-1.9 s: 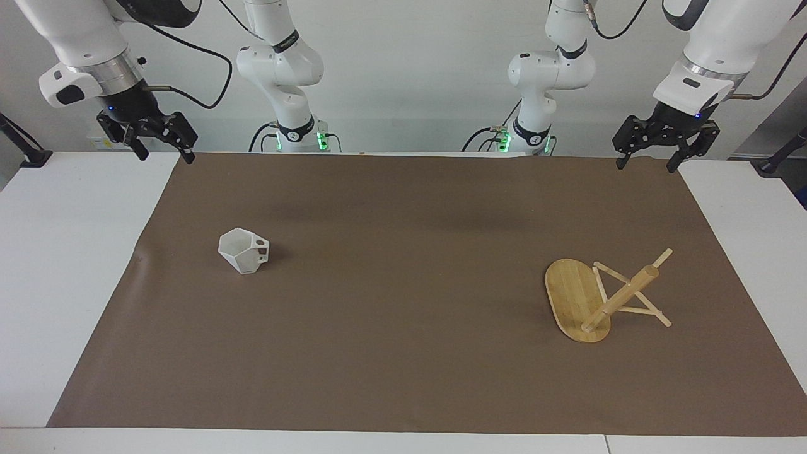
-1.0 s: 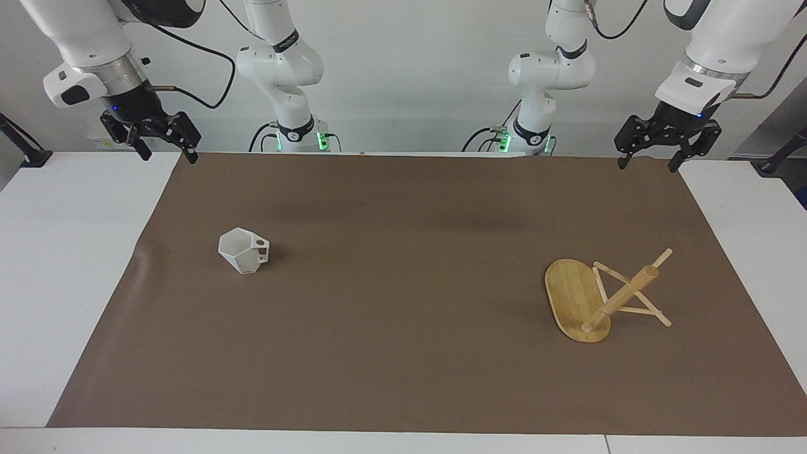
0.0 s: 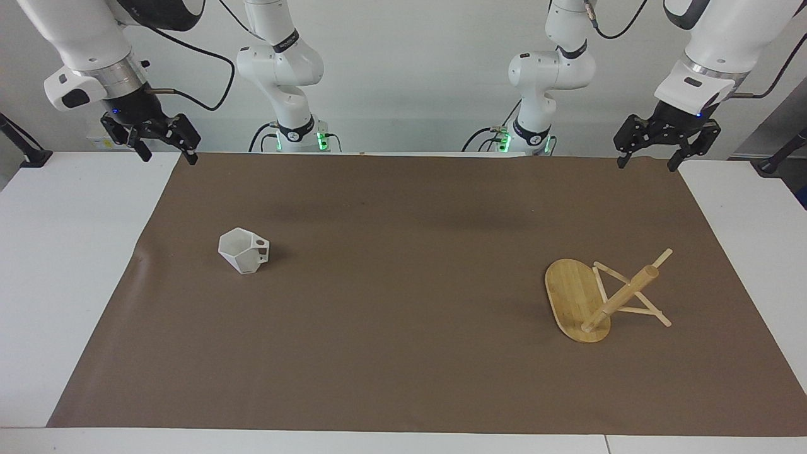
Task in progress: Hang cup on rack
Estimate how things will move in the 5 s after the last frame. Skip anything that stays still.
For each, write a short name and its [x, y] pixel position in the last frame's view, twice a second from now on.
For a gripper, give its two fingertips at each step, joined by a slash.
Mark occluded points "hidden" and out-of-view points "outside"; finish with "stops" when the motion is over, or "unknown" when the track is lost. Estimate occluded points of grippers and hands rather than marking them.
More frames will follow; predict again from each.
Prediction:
white hexagonal cup: [243, 250] [243, 250] [243, 250] [243, 250] [243, 250] [241, 253] [244, 252] [281, 235] [363, 199] [450, 163] [488, 152]
robot's left gripper: [623, 164]/[671, 166] [623, 164]/[670, 166] [623, 164]/[670, 166] [623, 164]/[671, 166] [624, 164]/[671, 166] [624, 163]/[672, 165] [623, 163]/[670, 165] [630, 162]/[677, 163] [620, 160]/[668, 169] [591, 163]/[632, 188] [559, 155]/[586, 187]
robot's right gripper: [149, 159]/[192, 162] [175, 194]/[214, 197] [189, 222]/[225, 225] [192, 244]/[228, 247] [198, 249]/[233, 252] [209, 253]/[225, 254] [220, 254]/[222, 254] [247, 238]/[249, 237] [342, 205]/[344, 204] [419, 177]/[421, 176] [476, 163]/[478, 162]

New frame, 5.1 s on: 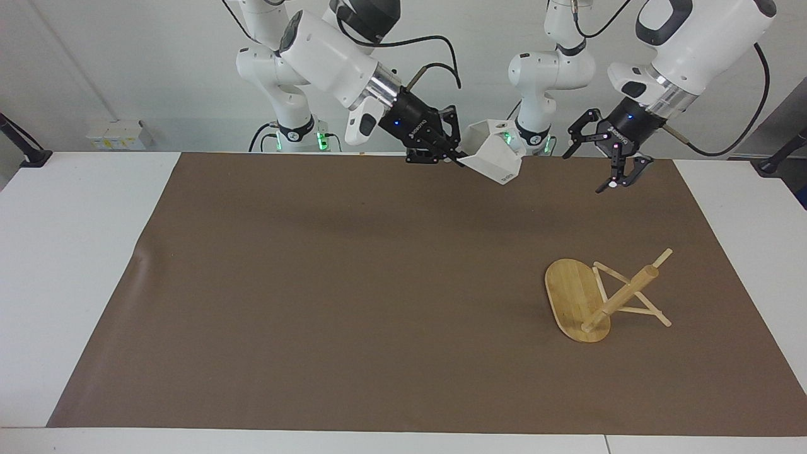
white hexagonal cup: [492, 151] [509, 153] [516, 154] [516, 154] [516, 155] [514, 155] [511, 156] [510, 157] [522, 175] [540, 214] [545, 243]
robot's left gripper: [554, 153]/[580, 186] [525, 148]/[546, 181] [529, 154]/[549, 184] [516, 159]/[535, 191] [512, 151]/[531, 185] [511, 155]/[526, 182] [510, 155]/[525, 182] [511, 156]/[526, 183] [529, 172]/[549, 198] [529, 194]/[555, 214] [533, 226]/[561, 239]
robot's right gripper: [481, 164]/[483, 163] [488, 166]/[490, 165] [488, 166]/[490, 165] [488, 166]/[490, 165] [487, 167]/[489, 166] [487, 168]/[488, 167] [486, 169]/[490, 166] [471, 177]/[500, 152] [392, 201]/[428, 183] [298, 194]/[337, 196] [242, 192]/[281, 201]

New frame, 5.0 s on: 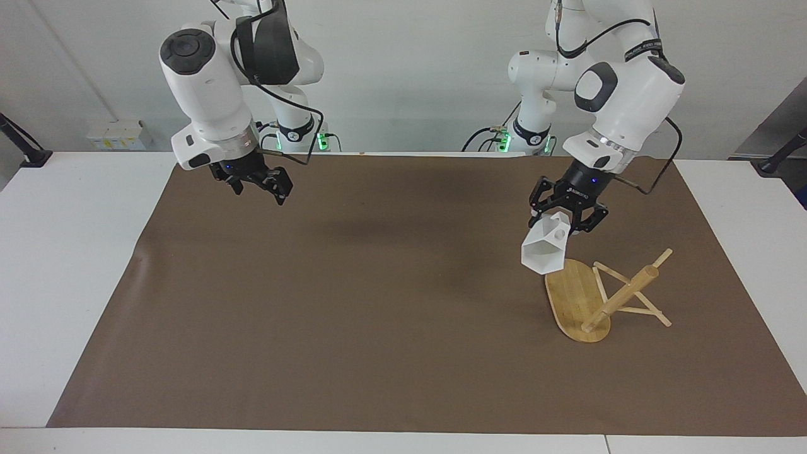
white hexagonal cup: [545, 243] [555, 257] [576, 267] [581, 273] [584, 278] [592, 285] [597, 288] [600, 292] stops
robot's left gripper: [533, 226]/[561, 239] [541, 241]/[569, 253] [558, 250]/[587, 260] [559, 259]/[588, 266] [562, 267]/[590, 273] [568, 270]/[594, 274] [571, 269]/[600, 273] [574, 254]/[611, 260] [593, 200]/[636, 206] [600, 169]/[646, 173] [600, 165]/[647, 169]
robot's right gripper: [242, 192]/[281, 201] [184, 197]/[223, 206] [165, 183]/[205, 192] [163, 179]/[204, 187] [144, 158]/[189, 164] [139, 163]/[187, 167] [147, 167]/[194, 170] stops

